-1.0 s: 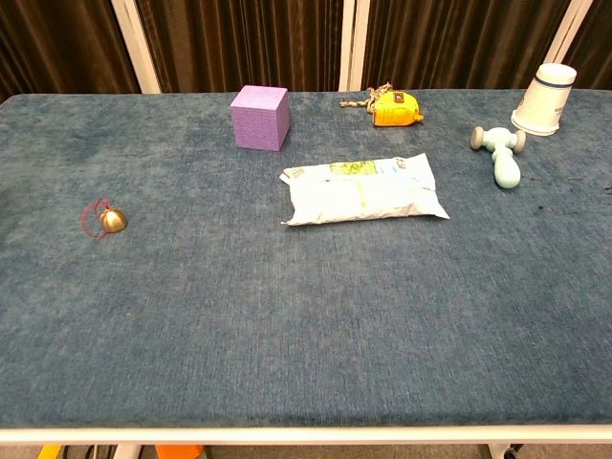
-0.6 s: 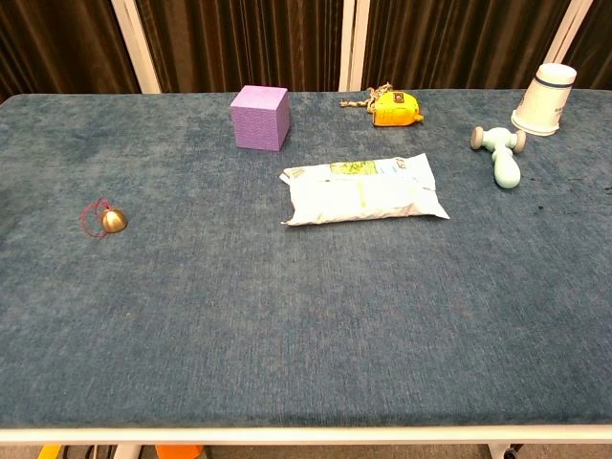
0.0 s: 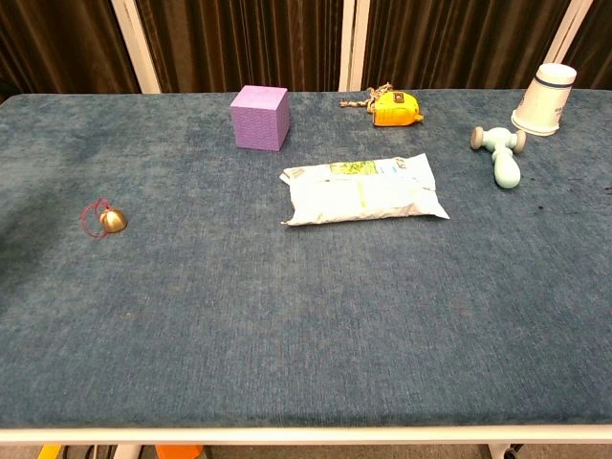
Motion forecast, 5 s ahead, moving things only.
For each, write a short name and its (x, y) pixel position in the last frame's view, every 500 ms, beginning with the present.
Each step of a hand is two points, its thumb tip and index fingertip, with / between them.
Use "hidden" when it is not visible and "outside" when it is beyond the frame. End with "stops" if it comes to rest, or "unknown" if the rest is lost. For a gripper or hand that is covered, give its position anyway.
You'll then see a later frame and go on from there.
small brass bell with red cord: (112, 220) (112, 220) (112, 220) (112, 220) (112, 220) (112, 220) (112, 220) (113, 220) (112, 203) (64, 166) (115, 182)
left robot hand: outside (54, 210)/(83, 156) (89, 219)/(111, 182) (99, 217)/(112, 198) (104, 215)/(113, 202) (105, 213)/(109, 205) (107, 211)/(109, 205) (109, 209)/(111, 204) (104, 192)/(105, 186) (57, 156)/(58, 149) (99, 174)/(101, 166)

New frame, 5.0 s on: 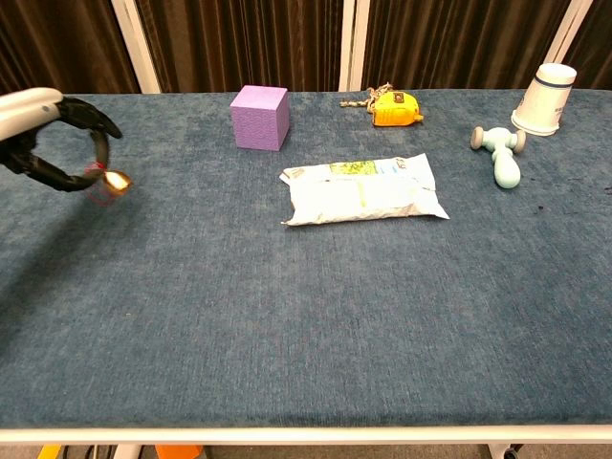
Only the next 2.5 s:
small brass bell with red cord: (115, 182) (102, 185) (105, 202) (107, 212) stops
left robot hand: (99, 174)/(101, 166) (95, 176)/(95, 170) (99, 193)/(99, 188) (97, 205)/(101, 188) (82, 201)/(104, 127) outside

